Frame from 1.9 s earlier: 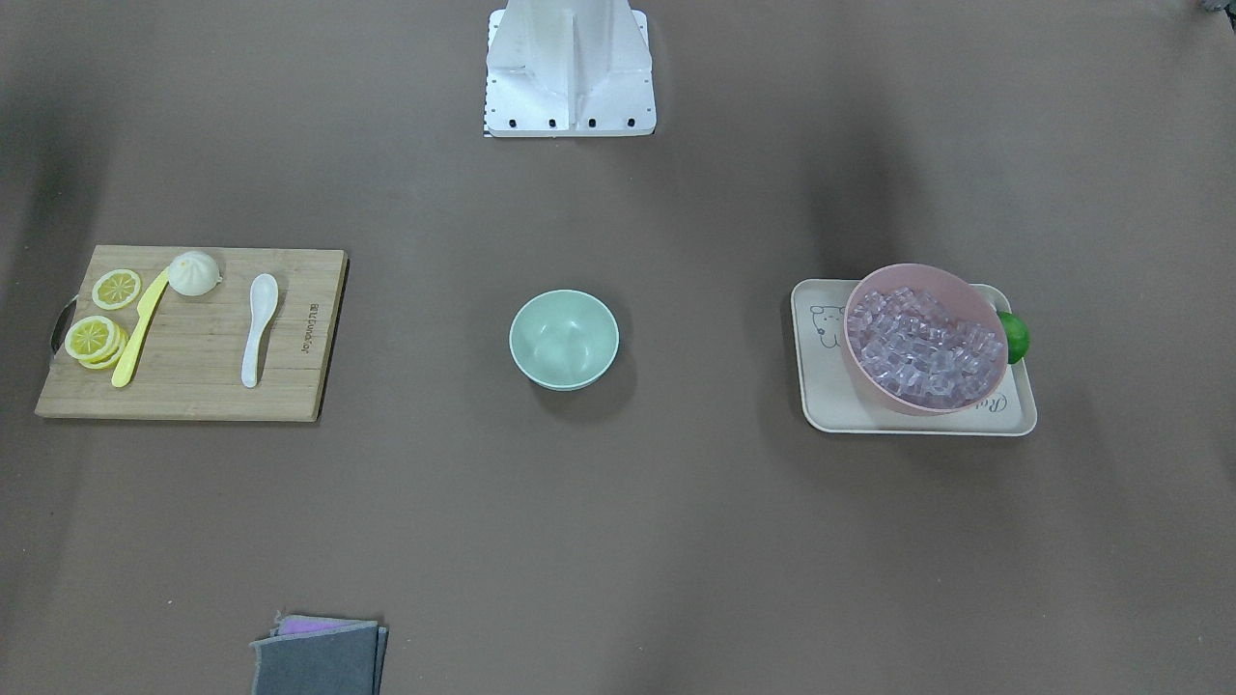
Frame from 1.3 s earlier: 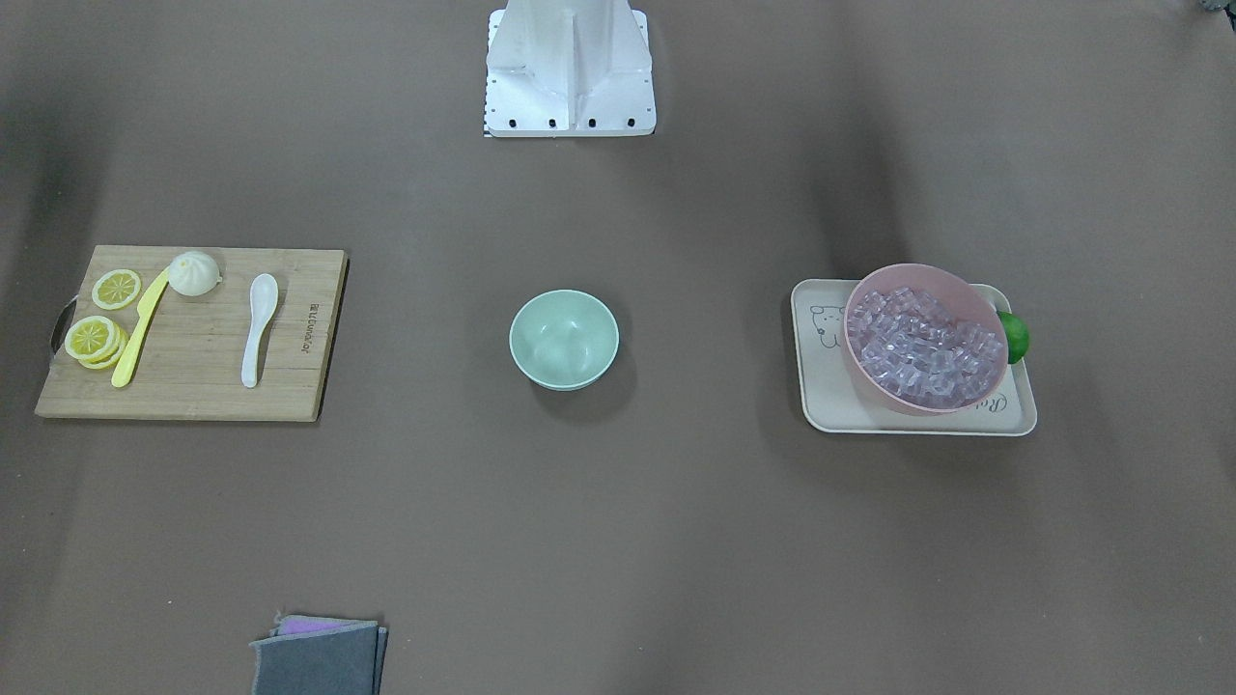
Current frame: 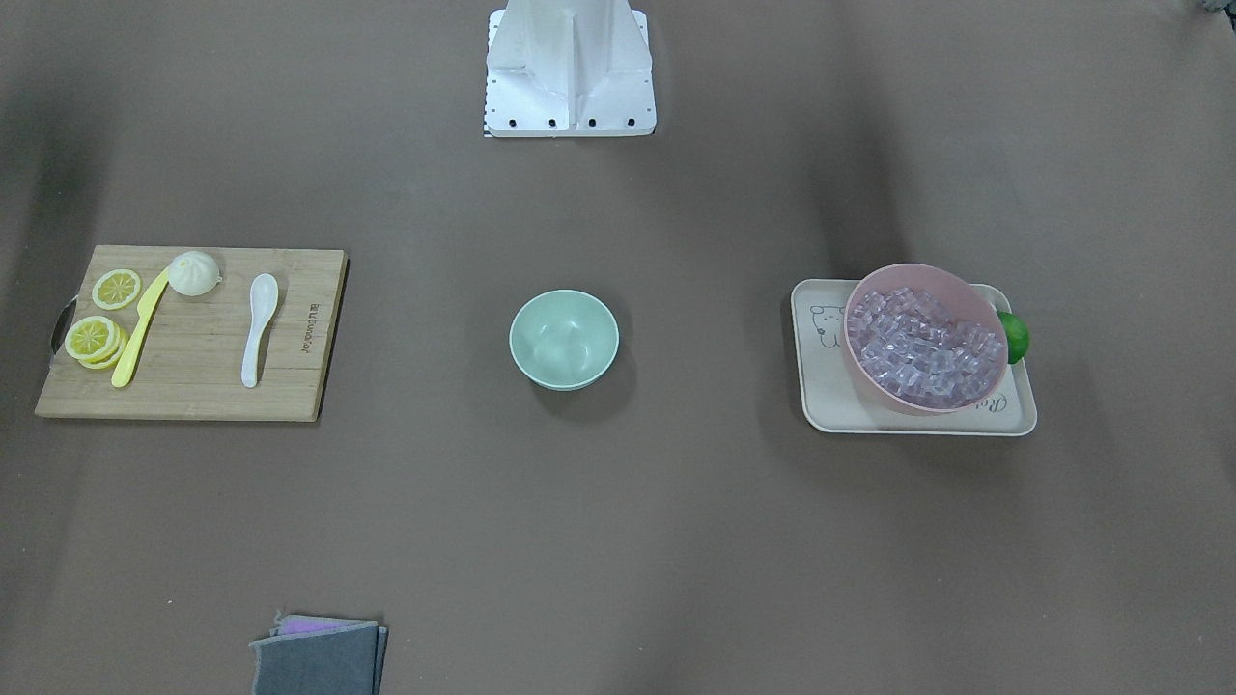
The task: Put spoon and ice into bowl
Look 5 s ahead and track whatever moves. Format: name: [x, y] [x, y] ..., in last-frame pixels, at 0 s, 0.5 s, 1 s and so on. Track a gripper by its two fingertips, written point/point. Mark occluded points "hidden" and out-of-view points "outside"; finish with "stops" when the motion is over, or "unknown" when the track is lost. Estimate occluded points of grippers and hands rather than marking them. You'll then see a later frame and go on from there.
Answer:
white spoon: [259, 326] [259, 326] [259, 326] [259, 326] [259, 326] [259, 326] [257, 326] [261, 326] [305, 325] [370, 321] [462, 315]
robot's left gripper: outside outside outside outside/[1227, 221] [1228, 254]/[1168, 259] [1169, 273]/[1112, 281] [1133, 280]/[1077, 289] [1115, 283]/[1060, 294] [1070, 297]/[1013, 312] [1016, 311]/[965, 329] [979, 326]/[930, 344]
robot's right gripper: outside outside outside [66, 260]/outside [215, 298]/[149, 309] [278, 326]/[223, 333] [277, 341]/[235, 345] [265, 346]/[248, 347] [289, 346]/[278, 346] [377, 337]/[365, 337] [492, 323]/[480, 322]

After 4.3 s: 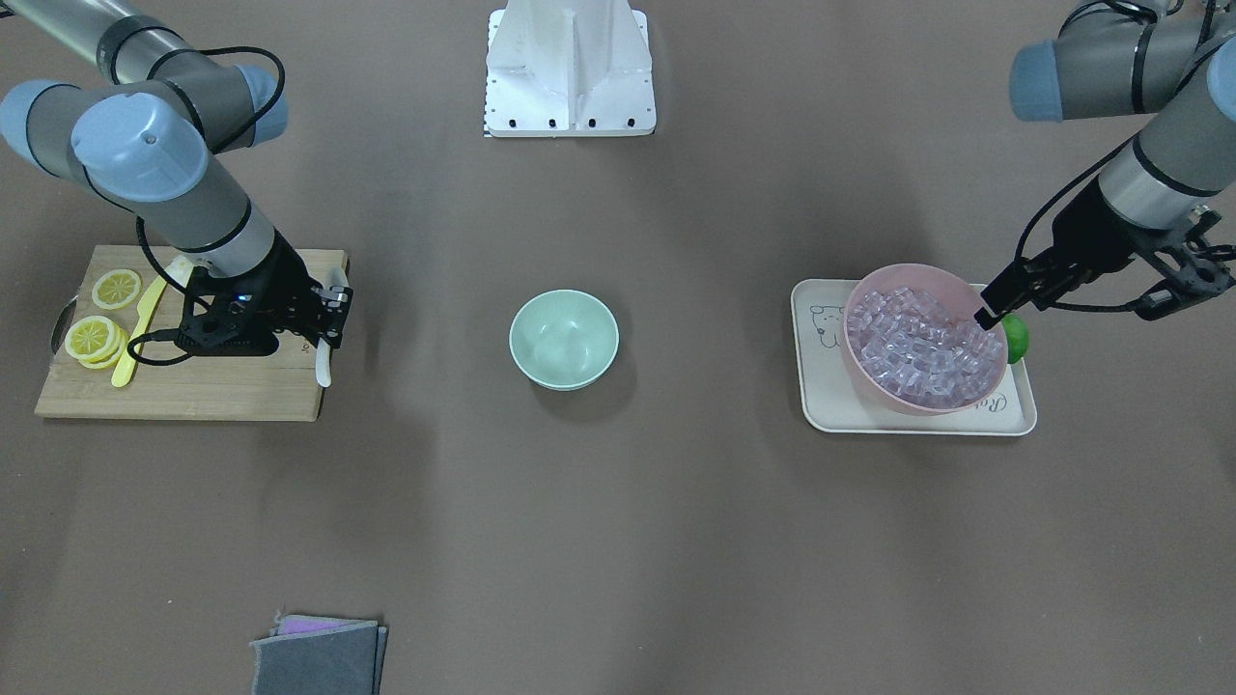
white spoon: [330, 324] [422, 318] [514, 311] [550, 317] [564, 328] [562, 342] [559, 357] stops
clear ice cube: [927, 363] [927, 363] [927, 363] [927, 363] [927, 363] [927, 363] [927, 363] [904, 352] [768, 344] [645, 349] [603, 430]
robot's left gripper: [1035, 306]/[982, 324] [992, 321]/[941, 340] [973, 331]/[927, 349] [967, 342]/[924, 358] [961, 350]/[920, 365] [959, 354]/[922, 368] [947, 361]/[931, 367] [929, 345]/[913, 350] [818, 326]/[802, 331] [654, 338]/[638, 343] [611, 358]/[575, 369]
robot's right gripper: [336, 344]/[324, 344] [440, 325]/[428, 324] [537, 325]/[525, 324] [566, 330]/[554, 328] [569, 349]/[558, 347] [567, 362]/[554, 360] [595, 350]/[528, 343] [520, 340]/[448, 335] [316, 307]/[241, 311] [169, 281]/[88, 290] [97, 265]/[13, 276]

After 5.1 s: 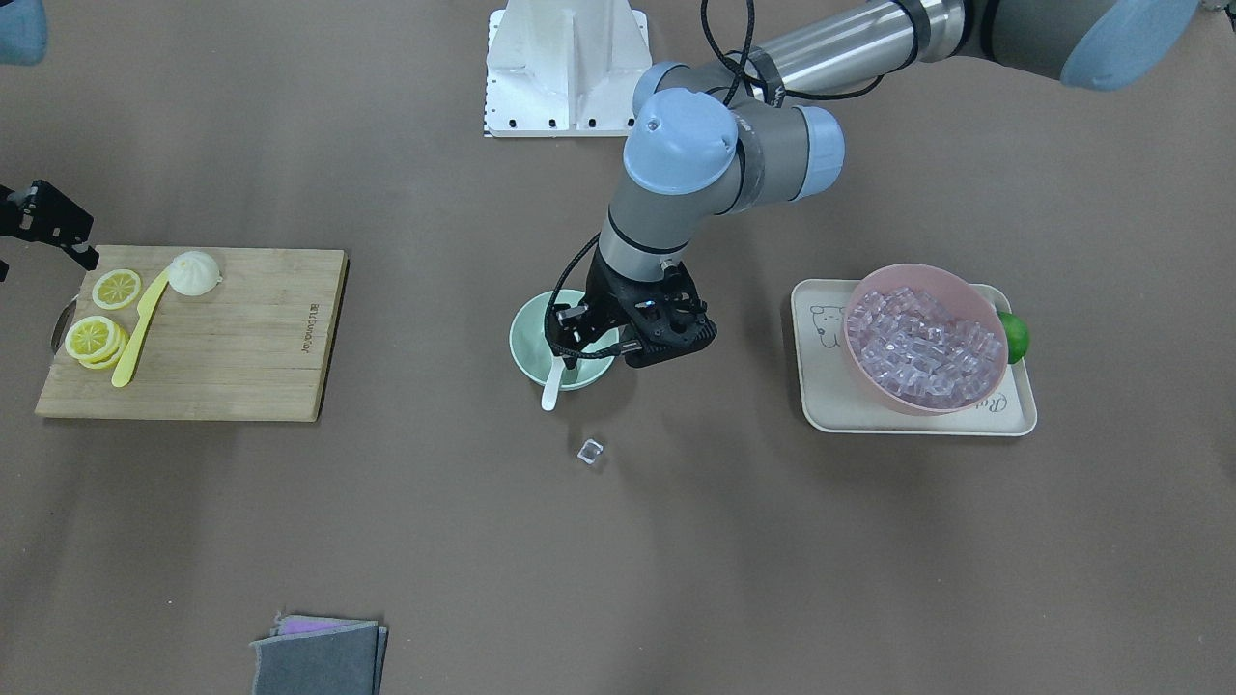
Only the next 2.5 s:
robot's left gripper: [619, 352]/[573, 365] [654, 328]/[587, 343] [756, 300]/[681, 307] [990, 304]/[906, 295] outside/[1183, 257] outside
robot's right gripper: [93, 265]/[9, 276] [75, 263]/outside [27, 254]/outside outside outside outside

